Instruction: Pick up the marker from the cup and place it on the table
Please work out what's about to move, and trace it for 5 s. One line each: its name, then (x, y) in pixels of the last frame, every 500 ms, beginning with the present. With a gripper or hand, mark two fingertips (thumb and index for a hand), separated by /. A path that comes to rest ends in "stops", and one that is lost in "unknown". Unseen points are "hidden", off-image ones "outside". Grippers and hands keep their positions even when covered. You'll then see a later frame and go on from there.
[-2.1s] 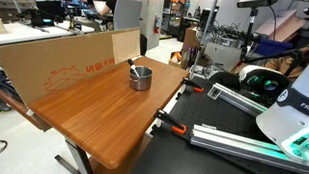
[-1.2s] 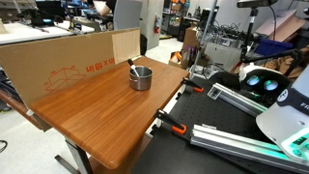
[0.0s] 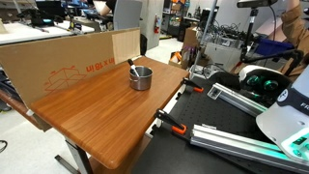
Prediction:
white marker with black cap: (136, 72) (136, 72) (136, 72) (136, 72) (136, 72) (136, 72) (136, 72) (135, 73) (135, 73) (134, 67) (132, 57)
operator's hand: outside (279, 5)/(273, 6) (274, 15)/(268, 15) (272, 27)/(266, 27) (269, 38)/(265, 39) (272, 42)/(267, 42) (274, 45)/(268, 44) (273, 45)/(267, 44) (271, 45)/(265, 44) (268, 40)/(262, 39) (264, 32)/(259, 32)
gripper: outside outside (171, 18)/(159, 12) (155, 36)/(141, 37) (146, 47)/(132, 53) (140, 56)/(126, 63) (135, 63)/(122, 71) (131, 68)/(123, 73) (127, 70)/(126, 71) (126, 68)/(125, 69) (123, 58)/(121, 58)

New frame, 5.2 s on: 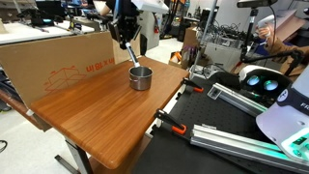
white marker with black cap: (131, 53) (142, 45) (153, 37) (155, 43) (157, 49) (156, 58) (153, 63) (151, 66) (151, 67) stops
operator's hand: (263, 29)/(257, 29) (262, 35)/(257, 36) (262, 41)/(257, 42) (265, 46)/(260, 48) (267, 52)/(263, 55) (267, 59)/(263, 62) (268, 63)/(264, 65) (269, 62)/(265, 64) (269, 58)/(265, 61) (270, 54)/(266, 57) (274, 43)/(269, 45)
gripper: (124, 49)/(122, 49) (133, 33)/(131, 33) (145, 37)/(144, 37) (148, 48)/(147, 48) (152, 51)/(151, 50) (152, 60)/(150, 59) (151, 65)/(150, 65) (150, 67)/(148, 66) (155, 64)/(144, 63) (156, 61)/(142, 60) (155, 55)/(140, 53)

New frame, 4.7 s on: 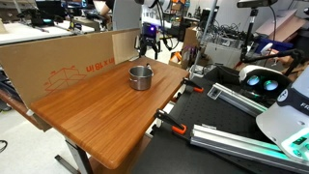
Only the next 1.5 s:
operator's hand: (271, 52)/(266, 55) (276, 34)/(271, 37) (275, 31)/(270, 34) (271, 62)/(266, 65)
gripper: (156, 59)/(141, 58) (155, 49)/(140, 47) (159, 38)/(145, 33) (161, 38)/(146, 33)

